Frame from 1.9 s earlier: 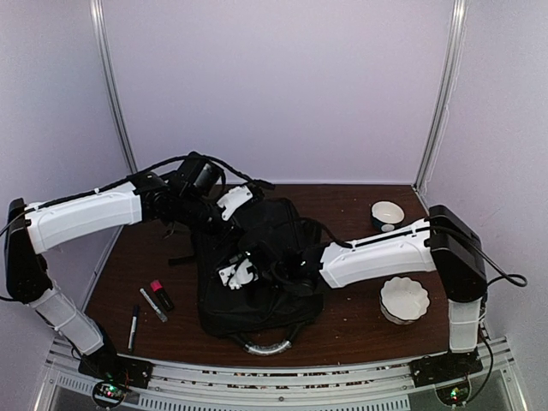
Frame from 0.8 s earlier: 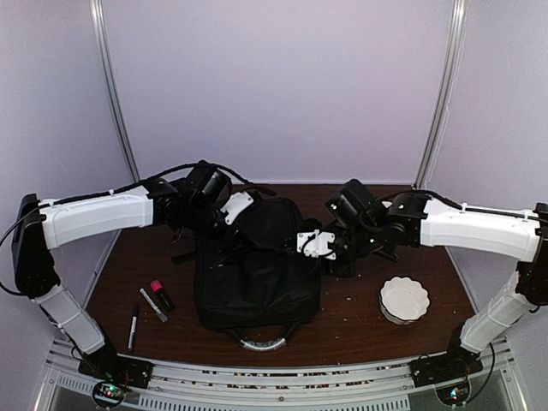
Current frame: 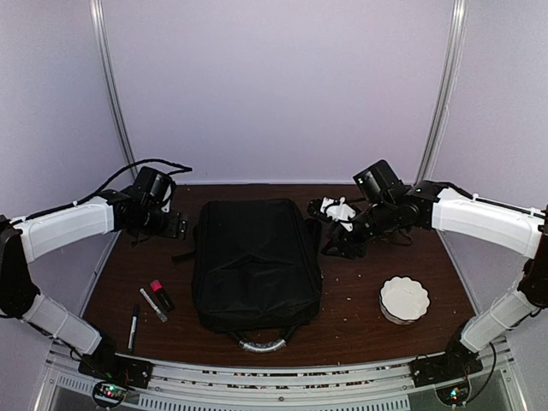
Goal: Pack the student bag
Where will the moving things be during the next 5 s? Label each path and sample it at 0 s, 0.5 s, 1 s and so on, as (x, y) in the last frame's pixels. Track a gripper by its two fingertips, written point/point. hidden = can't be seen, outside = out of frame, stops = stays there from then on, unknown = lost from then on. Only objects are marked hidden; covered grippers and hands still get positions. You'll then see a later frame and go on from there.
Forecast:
black highlighter with pink cap: (162, 295) (162, 295) (162, 295) (162, 295) (162, 295) (162, 295) (162, 295) (163, 295) (172, 281) (224, 247) (256, 283)
robot's left gripper: (158, 224)/(186, 228) (179, 234)/(197, 233) (201, 220)/(220, 221) (146, 244)/(168, 241) (146, 285)/(166, 280) (153, 296)/(171, 290) (160, 304)/(174, 299) (163, 304)/(173, 301) (167, 288)/(175, 285) (221, 261)/(228, 261) (247, 294)/(253, 295)

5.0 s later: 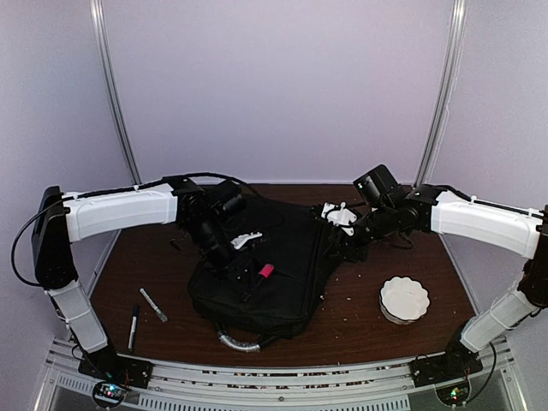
black backpack: (262, 267) (262, 267) (262, 266) (261, 263) (260, 258) (259, 257) (259, 257) (263, 249) (265, 245) (265, 241) (266, 239)
black highlighter with pink cap: (257, 283) (248, 287) (248, 278) (251, 257) (247, 252) (247, 252) hidden hidden hidden hidden hidden
robot's left gripper: (248, 293)/(254, 294) (235, 292)/(242, 295) (241, 287)/(248, 291) (244, 254)/(251, 258) (224, 242)/(248, 258) (208, 213)/(228, 232) (234, 243)/(243, 268) (239, 234)/(246, 258) (237, 223)/(244, 245) (239, 212)/(247, 232) (240, 212)/(247, 232)
robot's right gripper: (326, 256)/(330, 241) (326, 256)/(330, 241) (326, 256)/(330, 241) (326, 256)/(330, 241) (326, 256)/(330, 241) (326, 257)/(330, 242) (326, 259)/(330, 244) (326, 259)/(330, 245) (323, 262)/(327, 247) (265, 289)/(265, 270) (244, 300)/(244, 279)

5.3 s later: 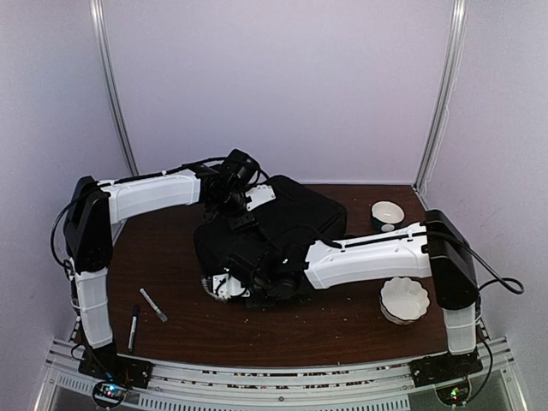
black backpack: (267, 238) (278, 256) (285, 268) stops
white marker with green end: (153, 305) (153, 305) (153, 305) (153, 305) (153, 305) (153, 305) (153, 305) (153, 305) (154, 304) (157, 299) (172, 253)
robot's left gripper: (245, 207)/(252, 226) (250, 227)/(256, 249) (267, 240)/(274, 266) (267, 230)/(273, 254) (261, 229)/(268, 256) (195, 237)/(214, 253) (142, 289)/(160, 289) (148, 305)/(161, 301) (153, 305)/(162, 302) (157, 302)/(158, 301) (171, 253)/(172, 252)
robot's right gripper: (250, 282)/(250, 280) (292, 310)/(292, 308) (314, 322)/(314, 321) (313, 322)/(313, 321) (311, 319)/(311, 317) (315, 318)/(311, 300) (318, 307)/(314, 287) (319, 308)/(315, 289) (319, 309)/(316, 289) (320, 309)/(316, 290) (325, 304)/(322, 284)

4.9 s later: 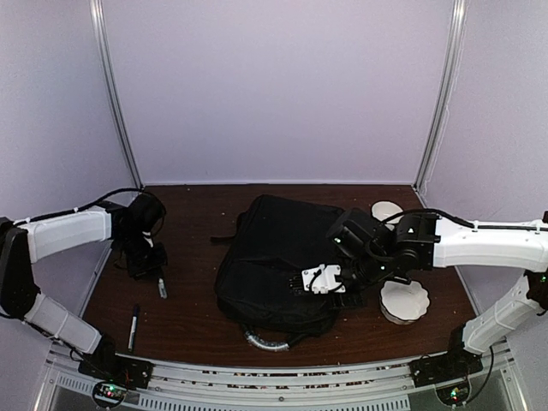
white marker with green end: (160, 277) (213, 237) (234, 234) (215, 236) (207, 238) (214, 240) (244, 248) (275, 254) (280, 252) (286, 249) (286, 250)
robot's left gripper: (161, 277)/(162, 277) (224, 235)/(225, 236) (236, 235)/(237, 236) (209, 239)/(210, 240) (206, 240)/(208, 241) (205, 239)/(207, 240) (247, 260)/(247, 262) (289, 275)/(288, 277) (292, 270)/(291, 272) (290, 242)/(287, 255) (285, 240)/(283, 260)
robot's right gripper: (322, 308)/(318, 289) (342, 281)/(342, 263) (323, 250)/(328, 235) (279, 264)/(284, 248) (282, 265)/(286, 252) (284, 260)/(284, 259) (284, 249)/(284, 248) (283, 248)/(283, 247) (282, 250)/(282, 250) (284, 239)/(284, 239) (282, 236)/(282, 236)

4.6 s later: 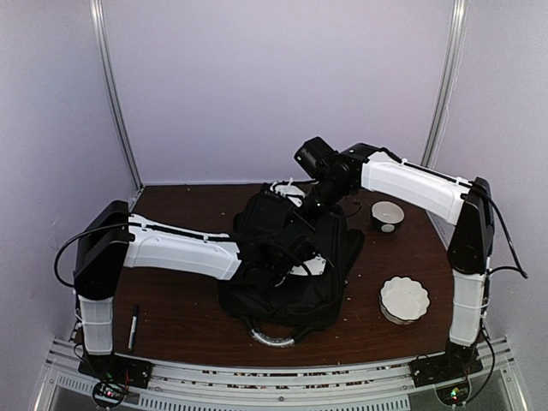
white marker with black cap: (134, 328) (134, 328) (134, 328) (134, 328) (134, 328) (134, 328) (139, 328) (156, 324) (180, 298) (208, 266) (242, 257)
robot's left gripper: (289, 240)/(287, 255) (284, 241)/(283, 262) (261, 233)/(268, 256) (167, 254)/(186, 262) (144, 306)/(164, 304) (131, 307)/(152, 305) (131, 327)/(146, 325) (153, 321)/(155, 320) (181, 307)/(183, 307) (208, 251)/(210, 251) (244, 242)/(245, 244)
robot's right gripper: (283, 237)/(283, 236) (282, 236)/(282, 236) (282, 241)/(282, 241) (280, 245)/(280, 245) stops

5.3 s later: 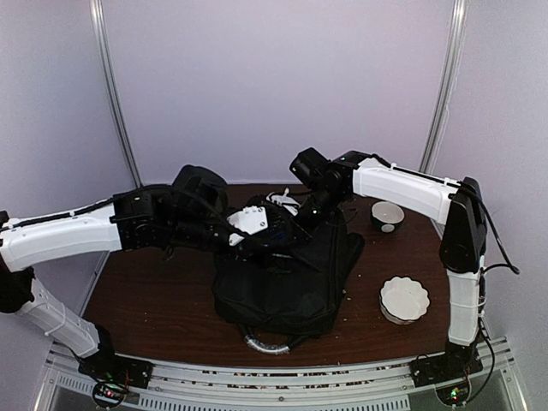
robot's left gripper: (263, 245)/(264, 248) (285, 271)/(284, 274) (289, 268)/(288, 271) (288, 247)/(286, 256) (284, 242)/(281, 258) (260, 225)/(264, 242) (201, 217)/(216, 227) (226, 267)/(237, 265) (224, 278)/(234, 273) (223, 283)/(233, 279) (230, 284)/(237, 281)
robot's right gripper: (279, 249)/(279, 249) (279, 249)/(279, 249) (279, 249)/(279, 249) (280, 242)/(280, 242) (279, 239)/(279, 239) (279, 246)/(279, 246) (279, 259)/(280, 259) (274, 273)/(278, 264) (255, 292)/(258, 283) (256, 301)/(256, 296) (253, 298)/(257, 290)

